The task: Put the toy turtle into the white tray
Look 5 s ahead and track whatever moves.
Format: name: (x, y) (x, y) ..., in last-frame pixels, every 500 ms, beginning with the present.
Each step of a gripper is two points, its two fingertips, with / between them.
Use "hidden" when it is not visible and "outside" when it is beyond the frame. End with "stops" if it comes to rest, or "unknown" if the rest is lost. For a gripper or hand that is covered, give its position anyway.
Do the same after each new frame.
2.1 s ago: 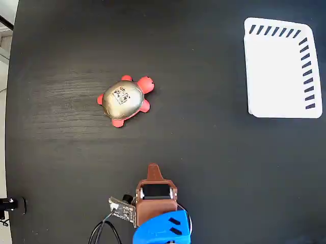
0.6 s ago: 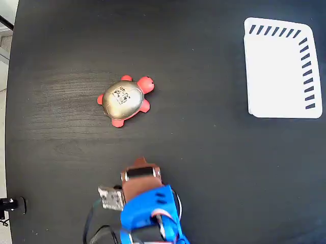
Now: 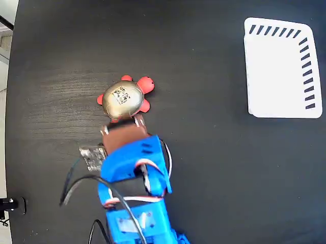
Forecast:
red toy turtle with gold shell: (125, 100) (125, 100) (125, 100) (125, 100) (125, 100) (126, 99) (132, 92) (144, 81) (228, 69) (283, 70) (281, 77)
brown robot gripper: (124, 128)/(125, 133) (118, 111)/(124, 123) (106, 87)/(127, 120) (106, 80)/(131, 119) (108, 78)/(132, 117) (111, 82)/(131, 116) (120, 77)/(136, 110) (131, 65)/(147, 100) (223, 55)/(224, 88) (287, 57)/(274, 85) (287, 66)/(272, 89)

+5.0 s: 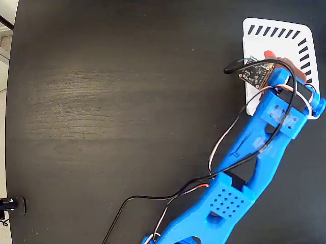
red toy turtle with gold shell: (281, 77) (281, 77) (278, 65) (277, 70) stops
brown robot gripper: (287, 66)/(272, 89) (288, 67)/(272, 91) (296, 59)/(272, 93) (299, 60)/(275, 94) (288, 53)/(270, 84) (243, 50)/(237, 68) (190, 86)/(187, 98) (148, 122)/(149, 128) (154, 152)/(154, 155) (152, 165)/(152, 168) (152, 164)/(153, 167)

